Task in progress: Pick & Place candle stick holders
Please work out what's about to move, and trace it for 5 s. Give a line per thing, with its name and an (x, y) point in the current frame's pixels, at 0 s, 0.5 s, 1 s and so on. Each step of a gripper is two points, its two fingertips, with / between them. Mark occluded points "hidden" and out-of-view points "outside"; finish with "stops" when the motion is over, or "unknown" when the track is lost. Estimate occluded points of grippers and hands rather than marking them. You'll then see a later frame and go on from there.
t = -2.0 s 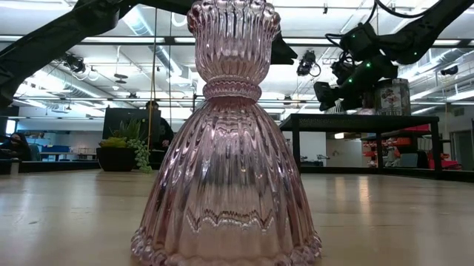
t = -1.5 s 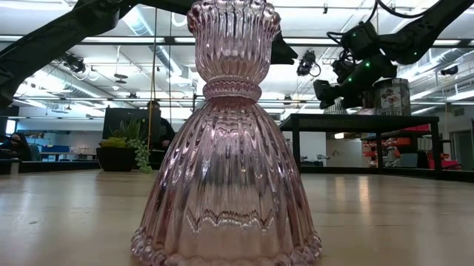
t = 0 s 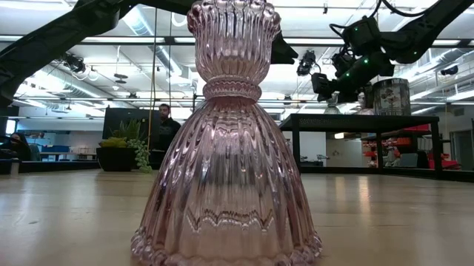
robot's left gripper: (293, 61)/(297, 56) (293, 61)/(297, 56) (293, 61)/(297, 56) (293, 61)/(297, 56) (293, 62)/(296, 57) (269, 66)/(271, 61) (208, 6)/(207, 1) outside outside outside outside
robot's right gripper: (317, 100)/(331, 102) (320, 97)/(332, 98) (324, 93)/(335, 93) (326, 93)/(338, 93) (323, 87)/(337, 88) (324, 66)/(338, 68) (319, 19)/(324, 33) outside/(326, 4) outside outside/(327, 7) outside/(326, 8)

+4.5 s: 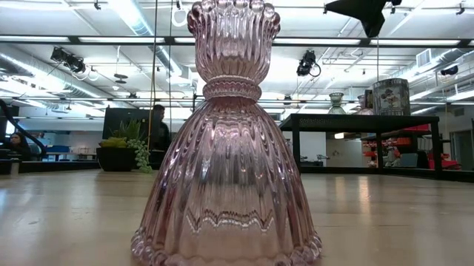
pink glass candlestick holder: (228, 144) (228, 144) (228, 144) (228, 144) (228, 144) (228, 144) (228, 144) (228, 144) (228, 144) (260, 146) (300, 148)
tin candle with orange label: hidden hidden (11, 120) (11, 120) (11, 120) (15, 120) (25, 121) (39, 124) (55, 128) (86, 130) (120, 132)
robot's left gripper: outside outside outside outside outside outside outside outside (22, 118)/outside (67, 107)/outside (135, 89)/outside

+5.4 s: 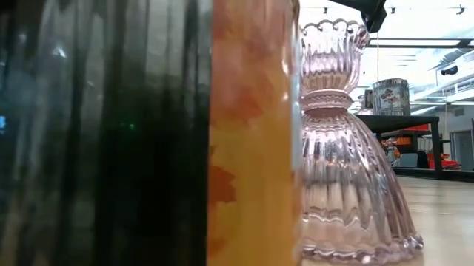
pink glass candlestick holder: (333, 150) (384, 150) (425, 151) stops
tin candle with orange label: (148, 133) (242, 134) (318, 134) (318, 134) (318, 134) (318, 134) (318, 134) (318, 134) (331, 120) (348, 101) (350, 90)
robot's left gripper: (162, 95)/outside (188, 104)/(124, 25) (234, 124)/(248, 99) (241, 137)/(254, 121) (238, 106)/(248, 84) (235, 106)/(241, 79) (235, 109)/(232, 75) (231, 111)/(224, 75) (229, 116)/(222, 81) (226, 120)/(217, 87) (226, 121)/(216, 85)
robot's right gripper: outside outside outside/(321, 16) outside/(343, 30) outside outside outside (333, 18)/(341, 43) (328, 85)/(336, 102) (332, 86)/(332, 87) (325, 25)/(325, 25)

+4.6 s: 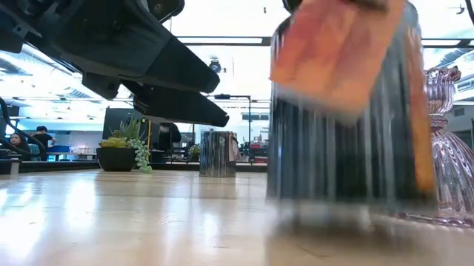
tin candle with orange label: (351, 98) (349, 88) (348, 79) (347, 74) (349, 86) (353, 92) (352, 97) stops
robot's left gripper: (226, 120)/(217, 87) (225, 122)/(213, 83) (230, 123)/(223, 88) (235, 120)/(232, 86) (235, 121)/(232, 86) (235, 121)/(232, 86) (235, 121)/(231, 86) (235, 121)/(231, 86) (235, 121)/(231, 86) (236, 122)/(235, 91) (214, 59)/(225, 46)
robot's right gripper: (332, 79)/(333, 79) (327, 24)/(327, 24) (354, 41)/(354, 41) (359, 60)/(359, 60) (357, 76)/(357, 76) (361, 79)/(361, 79) (359, 88)/(359, 88) (364, 84)/(365, 84) (365, 88)/(368, 88) (355, 70)/(359, 72) (336, 9)/(337, 12)

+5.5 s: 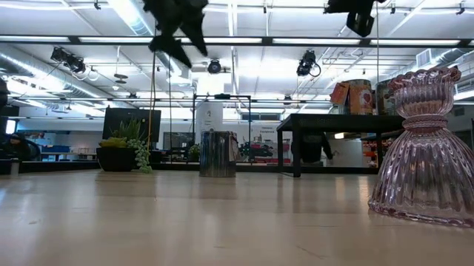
silver tin candle with tag: (218, 154) (218, 154) (218, 154) (218, 154) (218, 154) (229, 123) (240, 91) (252, 59) (285, 71) (304, 83) (305, 89)
robot's left gripper: (193, 66)/(207, 55) (198, 115)/(213, 109) (196, 124)/(208, 121) (199, 123)/(211, 120) (199, 137)/(211, 135) (202, 141)/(203, 140) (205, 124)/(205, 124) (239, 54)/(239, 54) (269, 65)/(269, 65) (288, 76)/(288, 76) (289, 82)/(289, 82)

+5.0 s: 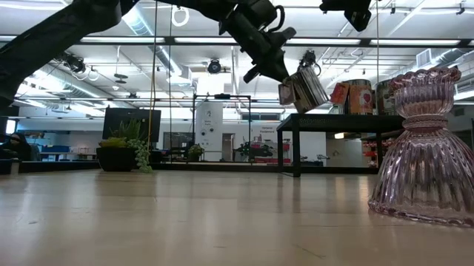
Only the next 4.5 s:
pink glass candlestick holder: (427, 151) (427, 151) (427, 151) (427, 151) (427, 151) (427, 151) (427, 151) (427, 151) (417, 150) (407, 150)
robot's left gripper: (289, 82)/(289, 82) (293, 82)/(294, 81) (301, 83)/(302, 82) (302, 79)/(303, 78) (278, 77)/(279, 77) (273, 112)/(273, 112) (257, 126)/(257, 126) (193, 111)/(193, 111) (176, 96)/(176, 96) (170, 101)/(171, 100)
robot's right gripper: (322, 4)/(322, 8) (322, 4)/(322, 8) (324, 7)/(323, 11) (324, 8)/(324, 12) (325, 10)/(324, 13) (332, 14)/(331, 18) (377, 35)/(374, 41) outside/(471, 10) outside/(446, 87) outside/(407, 136)

